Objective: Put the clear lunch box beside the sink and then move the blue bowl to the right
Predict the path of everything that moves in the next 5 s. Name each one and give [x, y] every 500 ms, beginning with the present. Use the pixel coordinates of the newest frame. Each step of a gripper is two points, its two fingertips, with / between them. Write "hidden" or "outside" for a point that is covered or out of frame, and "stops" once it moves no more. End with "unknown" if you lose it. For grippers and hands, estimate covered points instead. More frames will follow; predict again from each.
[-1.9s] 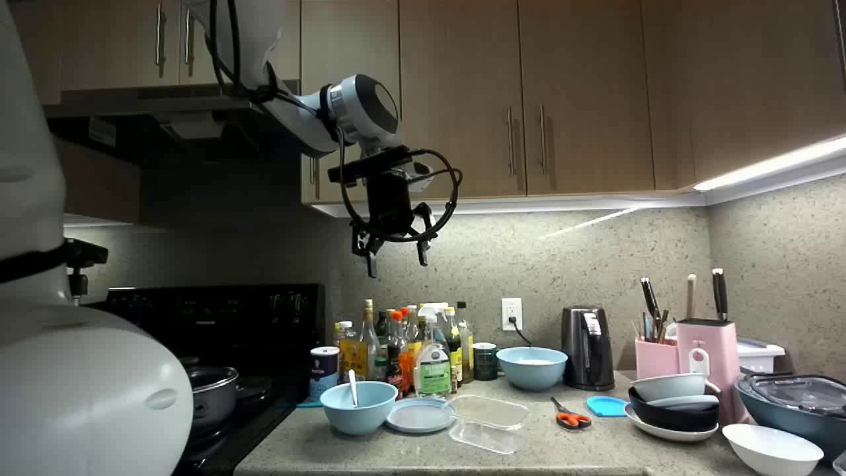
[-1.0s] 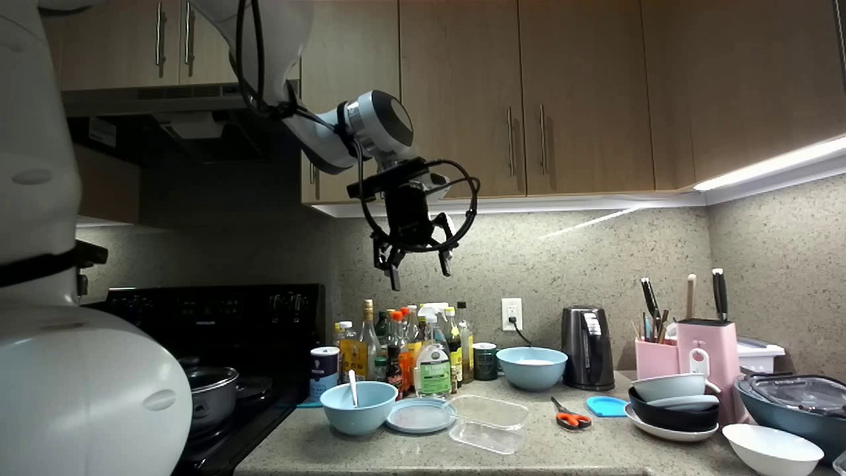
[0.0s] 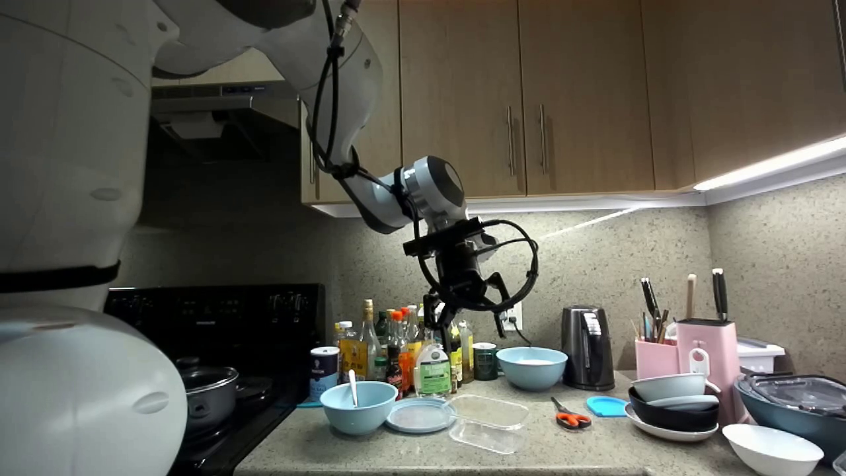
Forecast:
clear lunch box: [488, 423] [488, 423] [488, 423] [488, 423] [488, 423] [488, 423] [488, 423] [490, 425] [499, 428] [539, 435] [578, 450]
gripper: [503, 338]/[452, 352] [527, 409]/[475, 409] [525, 417]/[474, 414] [505, 412]/[469, 398] [517, 417]/[480, 404] [555, 436]/[515, 428] [548, 440]/[512, 433] [536, 447]/[520, 443] [529, 448]/[525, 446] [575, 459]/[571, 457] outside/[594, 474]

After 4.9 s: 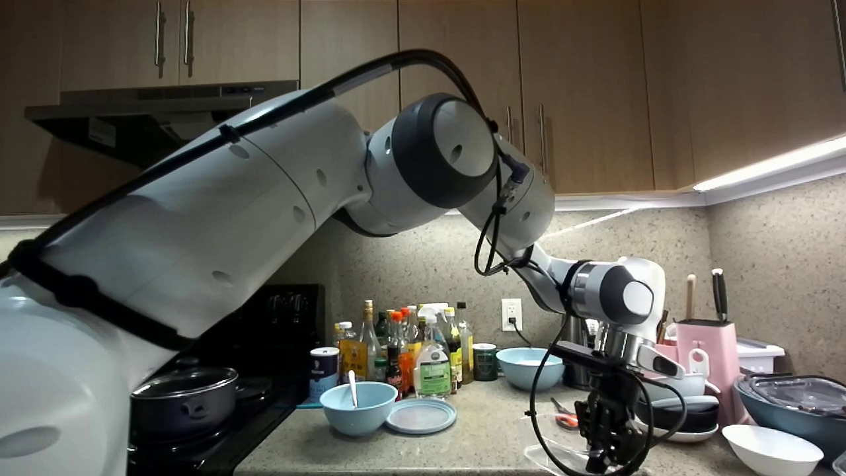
clear lunch box: [570, 448] [631, 460] [682, 469] [714, 473] hidden hidden hidden hidden [775, 473] stops
gripper: outside/[594, 475] outside outside outside outside outside outside outside outside outside outside

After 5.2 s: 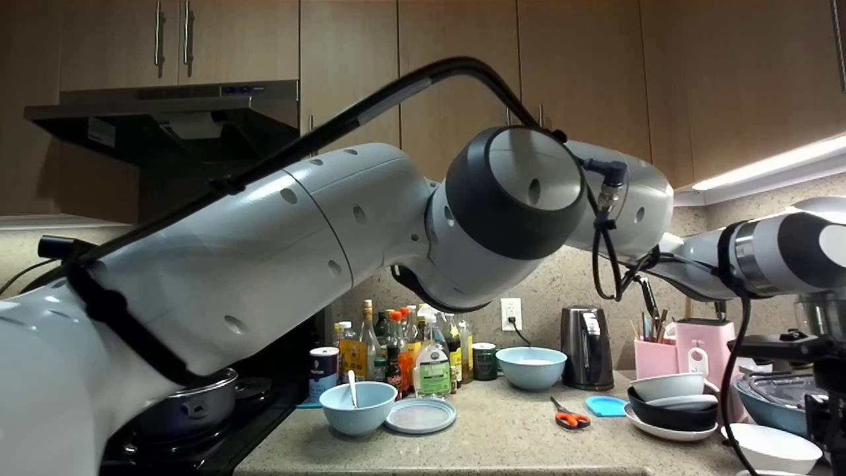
gripper: outside [784, 428]/[723, 413] [638, 395]/[594, 399] [624, 395]/[581, 398] [530, 350]/[497, 359] [508, 344]/[476, 356] [469, 352]/[437, 357] [450, 357]/[418, 359] [421, 381]/[389, 377] [400, 402]/[372, 395] [396, 402]/[384, 398]

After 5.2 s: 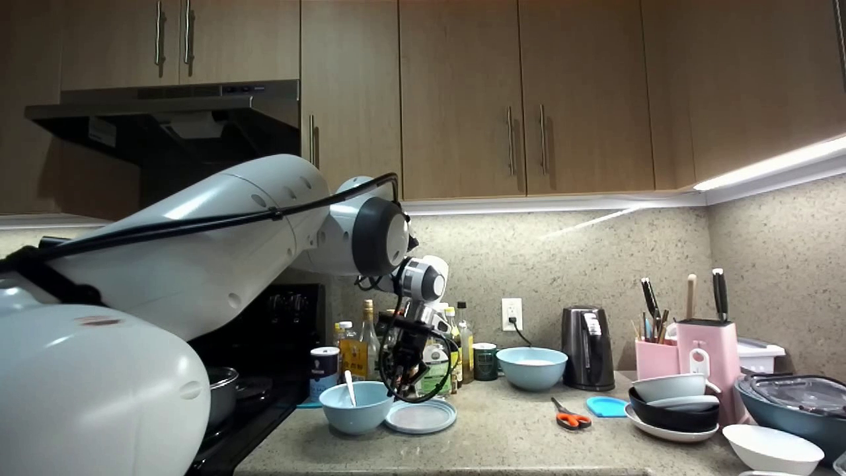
light blue bowl: [357, 406] [361, 401] [360, 402] [360, 402] [365, 401] [377, 401] [391, 395] [404, 399] [413, 400] [419, 398] [439, 398]
metal spoon: [352, 393] [367, 387] [367, 388] [365, 389] [373, 389] [388, 388] [399, 382] [401, 387] [399, 391] [398, 390] [414, 392]
round pale blue lid: [420, 415] [424, 414] [424, 414] [424, 414] [427, 414] [437, 413] [444, 413] [453, 411] [460, 410] [461, 410] [470, 409]
gripper: [397, 400]/[391, 397] [397, 396]/[395, 395] [398, 398]/[383, 392] [411, 404]/[381, 395] [412, 421]/[389, 414] [412, 412]/[404, 410] [424, 394]/[422, 393] [442, 396]/[439, 395] [448, 403]/[445, 402] [456, 405]/[454, 404] [462, 407]/[459, 406]

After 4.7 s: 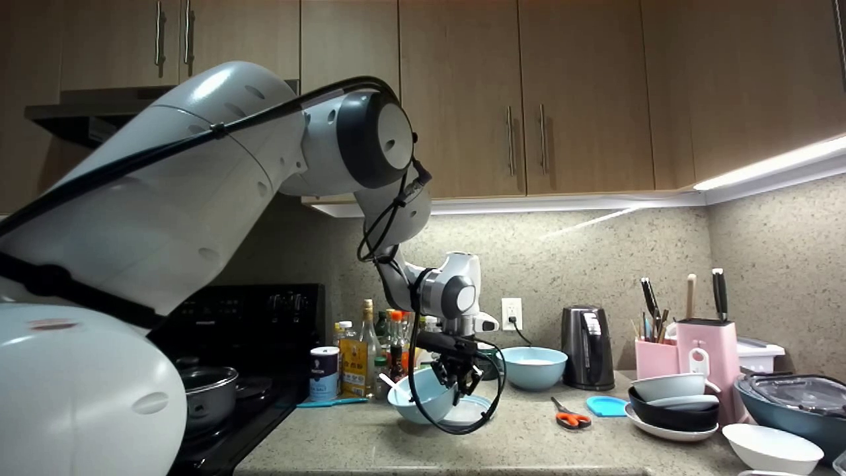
light blue bowl: [422, 397] [455, 400] [494, 415] [495, 416] [496, 417] [499, 418] stops
metal spoon: [399, 390] [428, 395] [471, 403] [473, 401] [476, 400] [484, 402] [492, 403] stops
gripper: [456, 406]/[453, 405] [490, 411]/[487, 409] [525, 434]/[522, 432] [517, 439]/[515, 436] [515, 440]/[514, 437] [516, 457]/[510, 449] [520, 466]/[502, 448] [528, 440]/[506, 425] [530, 395]/[507, 389] [510, 362]/[487, 354] [511, 365]/[488, 356]

